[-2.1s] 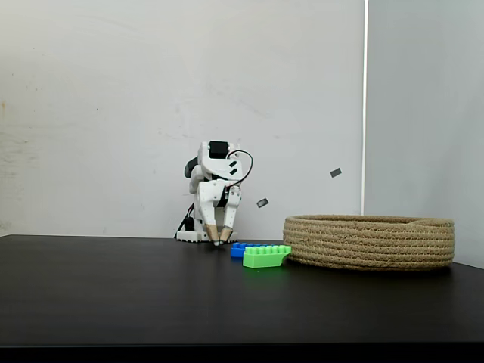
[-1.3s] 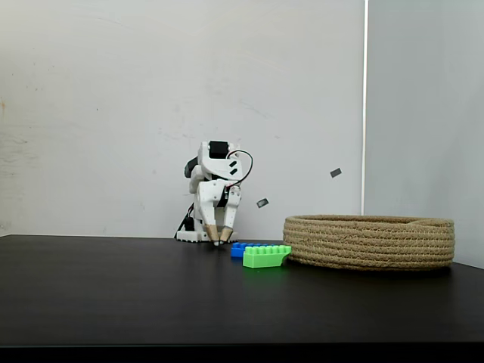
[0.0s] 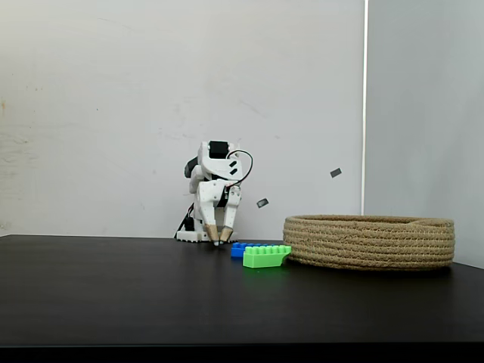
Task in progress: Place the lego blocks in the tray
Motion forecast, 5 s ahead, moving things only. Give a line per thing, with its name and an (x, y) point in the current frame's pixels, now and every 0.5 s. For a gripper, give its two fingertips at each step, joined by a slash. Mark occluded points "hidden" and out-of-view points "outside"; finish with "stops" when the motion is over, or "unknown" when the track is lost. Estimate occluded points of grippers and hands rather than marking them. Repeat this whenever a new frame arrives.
gripper: (221, 259)/(221, 259) (221, 259)/(221, 259) (221, 259)/(221, 259) (224, 254)/(224, 254) (235, 208)/(218, 191) (220, 222)/(184, 218) (228, 232)/(191, 230) (234, 240)/(195, 238) (242, 256)/(204, 253) (248, 266)/(209, 262) (257, 273)/(232, 271)

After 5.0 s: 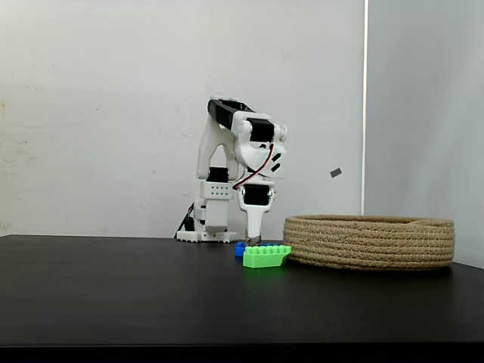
blue lego block: (256, 250) (263, 206) (270, 163) (332, 166) hidden hidden hidden hidden hidden hidden hidden
gripper: (257, 273)/(232, 271) (252, 262)/(240, 261) (276, 170)/(268, 166) (362, 195)/(364, 182) (355, 201)/(344, 164) (244, 220)/(187, 213) (240, 246)/(197, 243) (250, 267)/(209, 265) (252, 273)/(211, 272) (260, 279)/(244, 279) (260, 235)/(249, 234)

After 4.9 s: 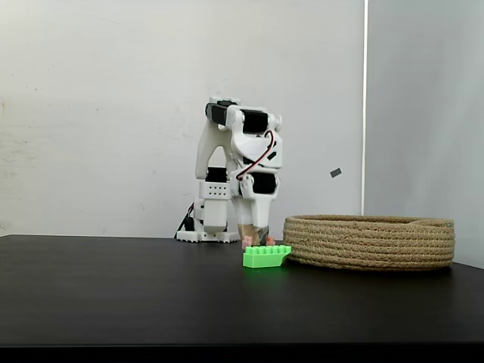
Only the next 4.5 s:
orange lego block: (259, 244) (318, 155) hidden hidden hidden hidden hidden hidden hidden hidden
green lego block: (266, 256) (266, 256) (266, 256) (266, 256) (266, 256) (266, 256) (268, 225) (335, 152) (371, 227) hidden
gripper: (259, 260)/(247, 260) (329, 162)/(322, 157) (370, 196)/(348, 172) (262, 207)/(208, 196) (266, 250)/(216, 244) (265, 281)/(232, 279) (272, 280)/(261, 280) (347, 168)/(341, 163) (357, 175)/(349, 153) (240, 183)/(240, 182)

